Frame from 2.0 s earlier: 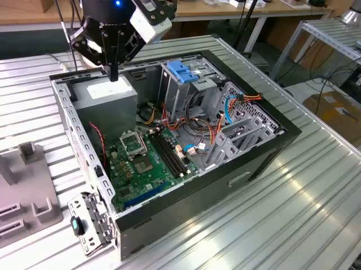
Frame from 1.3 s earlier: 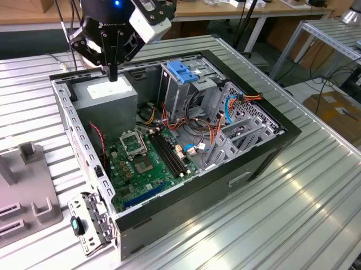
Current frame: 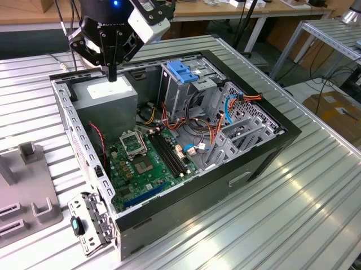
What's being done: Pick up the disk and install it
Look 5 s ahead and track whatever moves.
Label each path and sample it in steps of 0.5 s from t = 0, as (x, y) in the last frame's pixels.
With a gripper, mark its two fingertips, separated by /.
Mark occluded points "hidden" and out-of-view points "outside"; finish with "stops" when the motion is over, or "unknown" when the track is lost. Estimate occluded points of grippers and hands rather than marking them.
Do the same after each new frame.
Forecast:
gripper: (113, 81)/(112, 81) (111, 81)/(111, 81) (108, 82)/(107, 82) (106, 82)/(105, 82) (104, 82)/(104, 82) (103, 83)/(103, 83) (102, 83)/(102, 83) (101, 83)/(101, 83) stops

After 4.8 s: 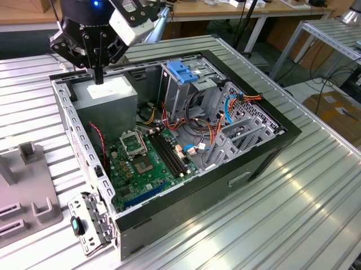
gripper: (99, 83)/(99, 83) (98, 84)/(98, 84) (97, 84)/(96, 84) (95, 84)/(95, 84) (94, 84)/(94, 84) (93, 85)/(93, 85) (91, 85)/(90, 85) (88, 86)/(88, 86) stops

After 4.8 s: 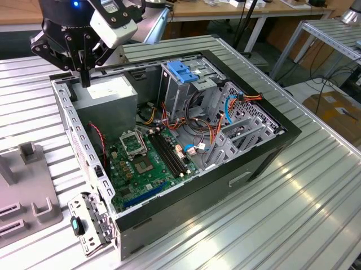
gripper: (86, 86)/(86, 86) (86, 86)/(85, 86) (85, 86)/(84, 87) (84, 87)/(84, 87) (83, 87)/(82, 87) (82, 87)/(82, 87) (81, 87)/(81, 87) (79, 88)/(79, 88) (75, 89)/(75, 89) (70, 90)/(70, 90) (68, 90)/(67, 90)

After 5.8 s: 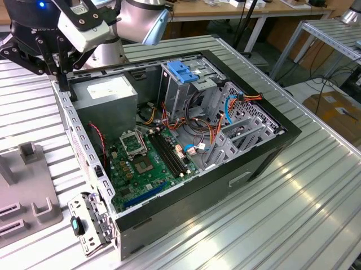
gripper: (65, 91)/(65, 91) (64, 91)/(64, 91) (63, 91)/(63, 91) (63, 91)/(62, 91) (61, 92)/(61, 92) (60, 92)/(59, 92) (59, 92)/(59, 92) (57, 92)/(57, 92) stops

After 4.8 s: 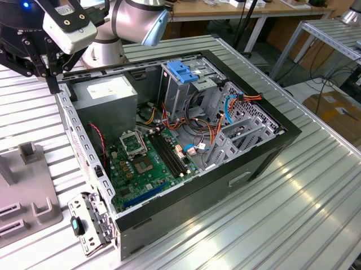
gripper: (56, 93)/(55, 93) (53, 93)/(53, 93) (51, 94)/(51, 94) (50, 94)/(49, 94) (50, 94)/(49, 94) (50, 94)/(49, 94) (48, 94)/(47, 94) (43, 95)/(42, 95) (36, 97)/(36, 97) (32, 98)/(32, 98) (32, 98)/(31, 98)

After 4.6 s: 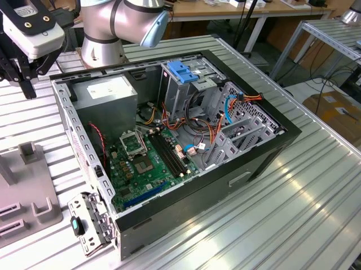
gripper: (32, 98)/(32, 98) (32, 98)/(31, 98) (31, 98)/(31, 98) (28, 99)/(28, 99) (27, 99)/(27, 99) (27, 99)/(27, 99) (26, 99)/(25, 99) (22, 100)/(22, 100) (18, 101)/(17, 101) (15, 101)/(15, 101) (13, 102)/(12, 102)

